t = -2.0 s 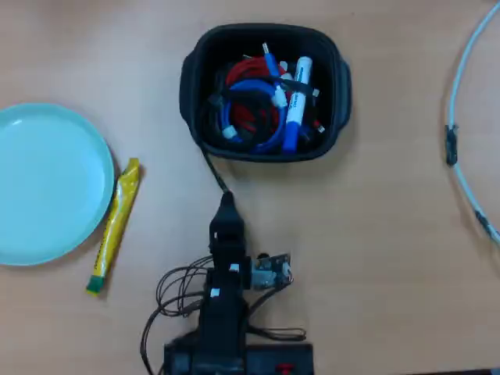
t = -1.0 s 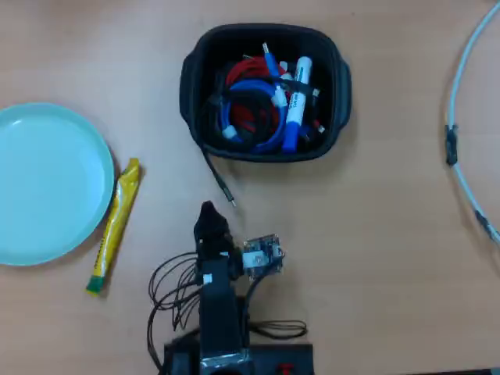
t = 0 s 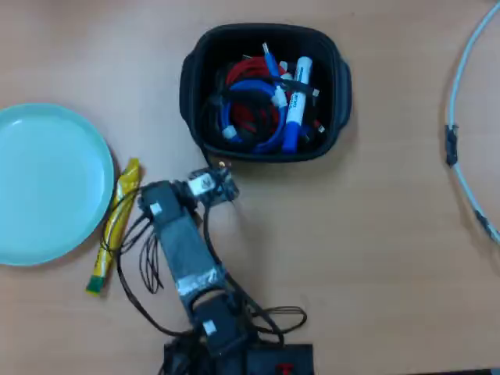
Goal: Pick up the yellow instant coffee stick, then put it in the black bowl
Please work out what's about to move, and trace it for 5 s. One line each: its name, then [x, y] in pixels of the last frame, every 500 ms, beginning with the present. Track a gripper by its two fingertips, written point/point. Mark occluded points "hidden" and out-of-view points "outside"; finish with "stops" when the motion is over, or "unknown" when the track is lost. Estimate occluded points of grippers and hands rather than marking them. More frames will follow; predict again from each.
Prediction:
yellow instant coffee stick: [115, 226] [115, 226] [115, 226] [115, 226] [116, 226] [119, 228] [126, 231] [134, 234] [127, 231] [152, 198] [178, 148]
gripper: [149, 201]/[182, 232] [118, 215]/[157, 234] [101, 248]/[141, 254] [99, 259]/[137, 261] [91, 257]/[130, 259] [93, 260]/[127, 261] [106, 263]/[112, 262] [115, 267]/[120, 268] [105, 260]/[110, 263] [116, 224]/[120, 228] [136, 156]/[138, 161]

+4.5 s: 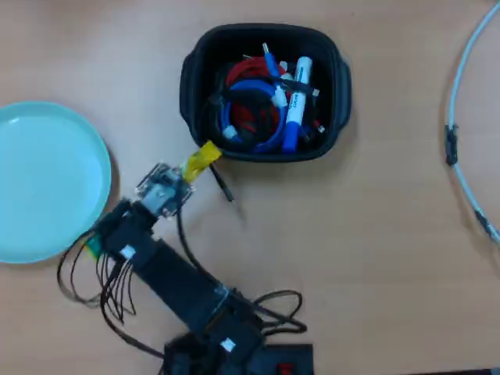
yellow instant coffee stick: [152, 198] [178, 148] [210, 138] [242, 127] [262, 116] [262, 105] stops
gripper: [116, 224]/[120, 228] [136, 156]/[138, 161] [168, 118]/[169, 123] [214, 114]/[213, 119] [226, 110]/[225, 114] [225, 83]/[226, 110] [224, 103]/[225, 139] [208, 143]/[211, 182] [209, 191]/[209, 228] [214, 211]/[214, 245] [216, 220]/[216, 253]

